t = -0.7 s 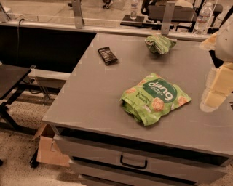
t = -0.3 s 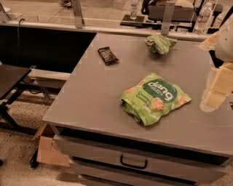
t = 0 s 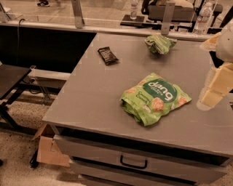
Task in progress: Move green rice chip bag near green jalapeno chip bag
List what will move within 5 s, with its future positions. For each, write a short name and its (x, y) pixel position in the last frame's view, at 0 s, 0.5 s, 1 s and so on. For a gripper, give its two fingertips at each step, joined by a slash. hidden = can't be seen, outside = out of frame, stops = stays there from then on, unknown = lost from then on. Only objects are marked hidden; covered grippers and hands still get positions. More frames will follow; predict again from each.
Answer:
green Dang rice chip bag: (154, 99) (154, 99) (154, 99) (154, 99) (154, 99) (154, 99) (154, 99) (151, 96) (149, 91) (150, 86) (156, 79)
white robot gripper with yellow fingers: (201, 107)/(201, 47) (193, 108)/(203, 59) (187, 111)/(199, 66) (183, 115)/(192, 71) (179, 116)/(188, 73) (175, 114)/(186, 74) (173, 114)/(184, 76) (168, 107)/(176, 83) (166, 100)/(174, 85) (166, 95)/(175, 82) (171, 88)/(182, 76)

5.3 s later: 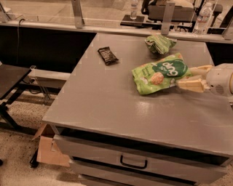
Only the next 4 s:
green Dang rice chip bag: (162, 74) (171, 70) (175, 66) (173, 63) (173, 63) (174, 64) stops
white robot gripper with yellow fingers: (176, 83)/(187, 71) (184, 81)/(195, 70) (186, 76)/(198, 67) (184, 73)/(196, 64) (182, 74)/(199, 60) (181, 75)/(206, 56) (179, 77)/(212, 53) (193, 73)/(223, 49) (206, 68)/(232, 45)

